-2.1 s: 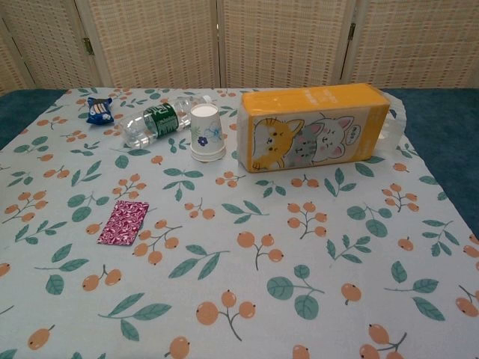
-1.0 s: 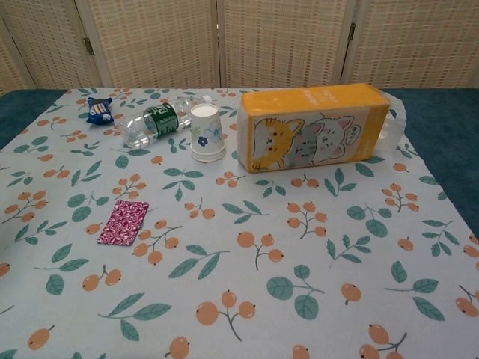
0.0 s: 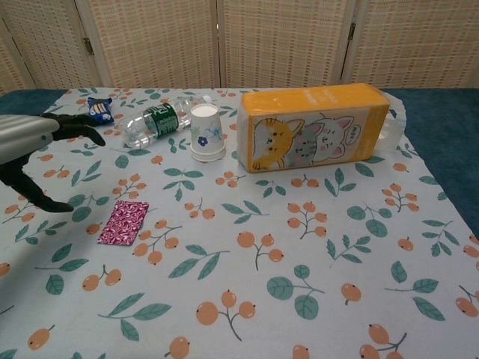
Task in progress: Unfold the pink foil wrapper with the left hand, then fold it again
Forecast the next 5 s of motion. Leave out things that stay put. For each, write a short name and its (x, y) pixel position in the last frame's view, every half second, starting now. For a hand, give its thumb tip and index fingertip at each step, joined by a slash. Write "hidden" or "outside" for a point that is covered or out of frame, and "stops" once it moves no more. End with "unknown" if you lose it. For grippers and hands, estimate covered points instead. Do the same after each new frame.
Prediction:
pink patterned card: (123, 223) (123, 223) (123, 223) (124, 223) (125, 224) (132, 225) (132, 225) (134, 225) (139, 225) stops
left robot hand: (72, 209)/(103, 144) (101, 200)/(103, 177) (123, 204)/(113, 200) (131, 218)/(120, 211) (132, 226)/(120, 216) (144, 235)/(132, 220) (157, 241)/(146, 221) (129, 241)/(120, 220) (142, 246)/(132, 224) (157, 248)/(145, 224) (144, 241)/(133, 218)

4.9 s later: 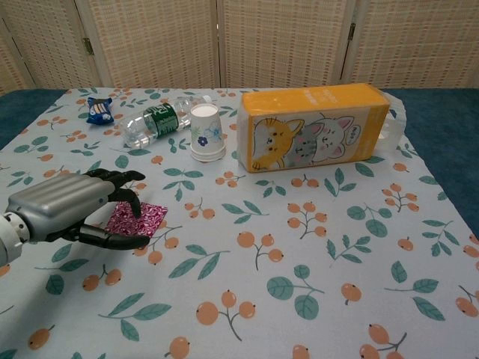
pink patterned card: (142, 226) (147, 226) (167, 227) (183, 227) (193, 227) (203, 227) stops
pink patterned card: (132, 224) (135, 225) (148, 225) (157, 226) (160, 226) (161, 226) (161, 226) (161, 226) (165, 227) stops
left robot hand: (148, 240)/(138, 217) (136, 247)/(125, 224) (158, 252)/(147, 227) (176, 257)/(164, 230) (190, 258)/(177, 229) (204, 256)/(190, 225) (168, 236)/(157, 208) (150, 249)/(142, 221) (155, 256)/(146, 227) (145, 256)/(145, 217) (120, 252)/(135, 197)

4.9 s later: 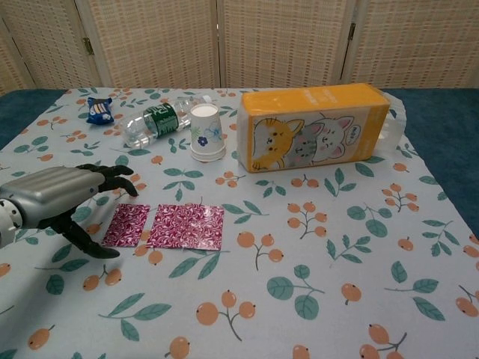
pink patterned card: (127, 225) (127, 225) (127, 225) (127, 225) (127, 225) (126, 225) (126, 225) (127, 221) (136, 209) (179, 212) (204, 226)
left robot hand: (118, 254)/(135, 196) (124, 243)/(133, 201) (131, 243)/(135, 201) (130, 245)/(135, 202) (128, 247)/(134, 203) (124, 250)/(132, 203) (121, 250)/(130, 203) (121, 246)/(129, 200) (128, 231)/(135, 189) (171, 235)/(178, 190) (203, 251)/(204, 204)

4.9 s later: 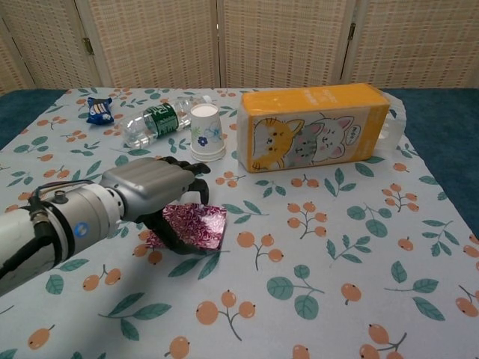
pink patterned card: (168, 227) (168, 227) (168, 227) (168, 227) (168, 227) (168, 227) (168, 227) (169, 226) (169, 226) (164, 219) (171, 205)
left robot hand: (204, 252)/(205, 204) (196, 249)/(200, 202) (194, 247)/(199, 200) (199, 250)/(202, 202) (197, 252)/(205, 200) (173, 247)/(187, 193) (162, 248)/(177, 195) (162, 252)/(174, 201) (162, 250)/(172, 203) (155, 241)/(166, 199) (160, 225)/(169, 186)

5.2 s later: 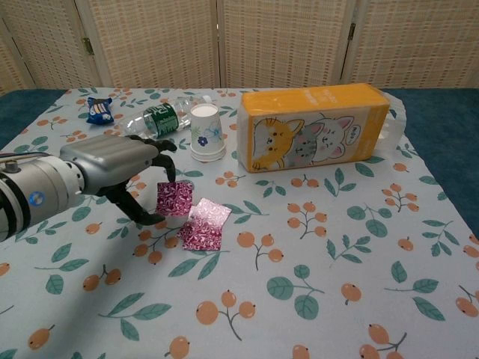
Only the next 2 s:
pink patterned card: (174, 199) (199, 212) (196, 221) (198, 225) (198, 225)
left robot hand: (163, 218)/(172, 181) (190, 232)/(202, 190) (186, 243)/(204, 197) (186, 248)/(206, 197) (167, 215)/(184, 158)

